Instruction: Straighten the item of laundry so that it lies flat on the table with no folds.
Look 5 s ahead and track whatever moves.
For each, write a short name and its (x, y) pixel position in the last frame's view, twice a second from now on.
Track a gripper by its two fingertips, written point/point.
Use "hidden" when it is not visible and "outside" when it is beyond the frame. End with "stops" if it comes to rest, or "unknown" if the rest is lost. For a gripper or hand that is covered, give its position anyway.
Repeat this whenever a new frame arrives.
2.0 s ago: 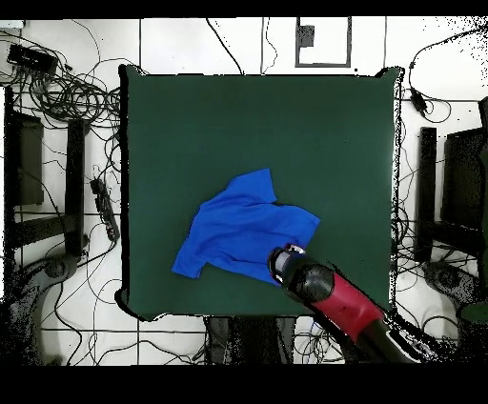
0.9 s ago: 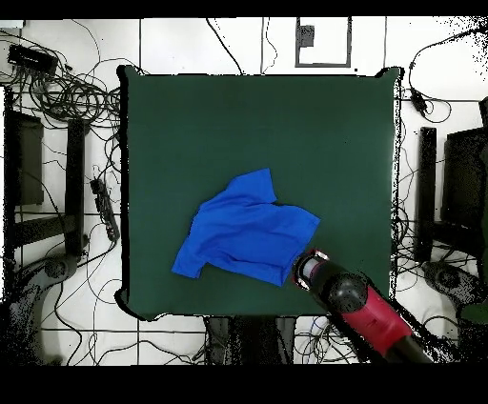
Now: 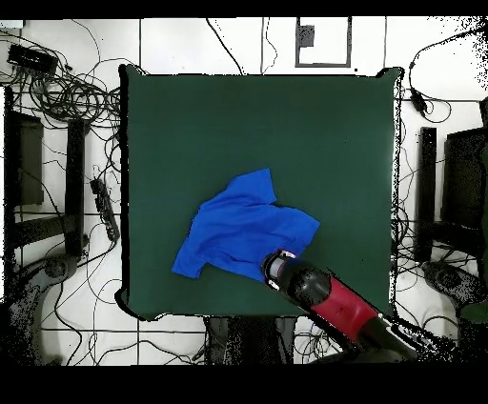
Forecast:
blue T-shirt: (243, 231) (243, 232) (242, 233) (242, 236) (242, 243) stops
gripper: (277, 259)/(271, 272) (274, 262)/(268, 275) (274, 264)/(269, 276) (267, 286)/(263, 299) (247, 307)/(244, 321) (242, 314)/(241, 327) (259, 313)/(258, 326) (290, 312)/(289, 324) (313, 333)/(315, 346) (360, 370)/(360, 385) (396, 361)/(395, 376)

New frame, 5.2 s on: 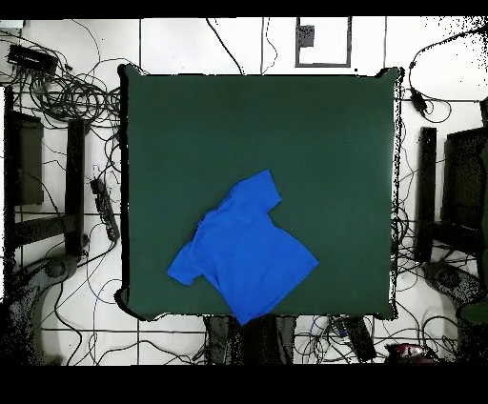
gripper: (397, 348)/(396, 364) (380, 309)/(379, 324) (385, 288)/(384, 303) (397, 268)/(395, 283) (372, 231)/(369, 246) (343, 203)/(338, 217) (323, 192)/(316, 205) (313, 186)/(304, 198) (310, 177)/(300, 188) (299, 163)/(289, 173) (282, 160)/(271, 170)

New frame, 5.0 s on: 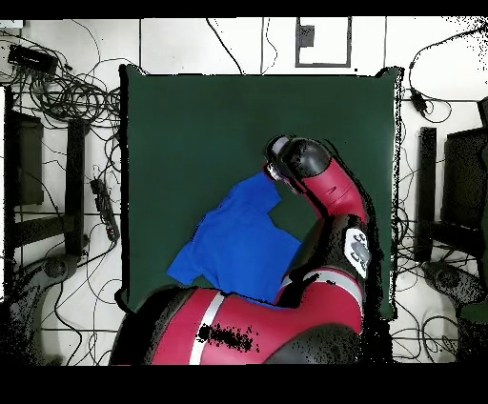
gripper: (282, 160)/(271, 169) (294, 163)/(283, 172) (302, 176)/(290, 183) (289, 176)/(278, 184) (273, 172)/(262, 181) (276, 170)/(265, 179) (278, 167)/(267, 176) (279, 166)/(270, 173) (278, 167)/(278, 167) stops

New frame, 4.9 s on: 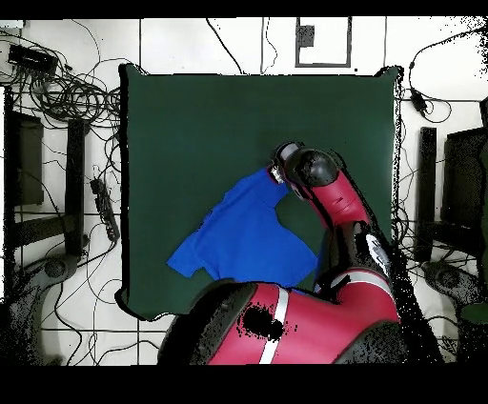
blue T-shirt: (246, 243) (246, 243) (246, 243) (246, 243) (246, 243) (246, 243) (247, 244) (249, 242) (250, 241) (253, 238) (259, 231)
gripper: (278, 167)/(278, 167) (278, 167)/(278, 167) (278, 167)/(278, 167) (279, 168)/(279, 168) (279, 169)/(279, 169) (282, 174)/(282, 174) (285, 179)/(285, 179) (296, 179)/(296, 179) (298, 177)/(298, 177) (301, 174)/(301, 174) (314, 167)/(314, 167)

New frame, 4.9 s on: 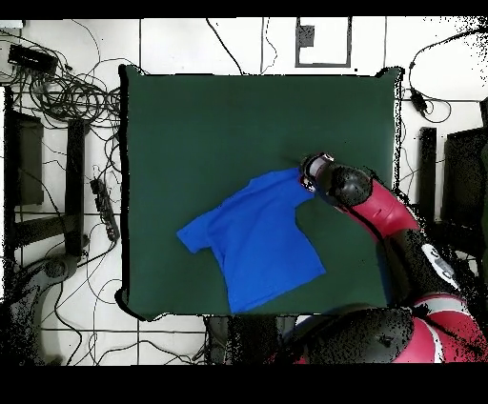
blue T-shirt: (258, 233) (275, 218) (288, 210) (292, 206) (300, 198) stops
gripper: (310, 168)/(310, 168) (339, 161)/(339, 161) (365, 167)/(364, 168) (375, 147)/(365, 158) (378, 130)/(368, 142) (377, 138)/(367, 150) (371, 153)/(361, 165) (384, 150)/(371, 163) (384, 128)/(369, 140) (356, 109)/(341, 119) (347, 115)/(332, 125)

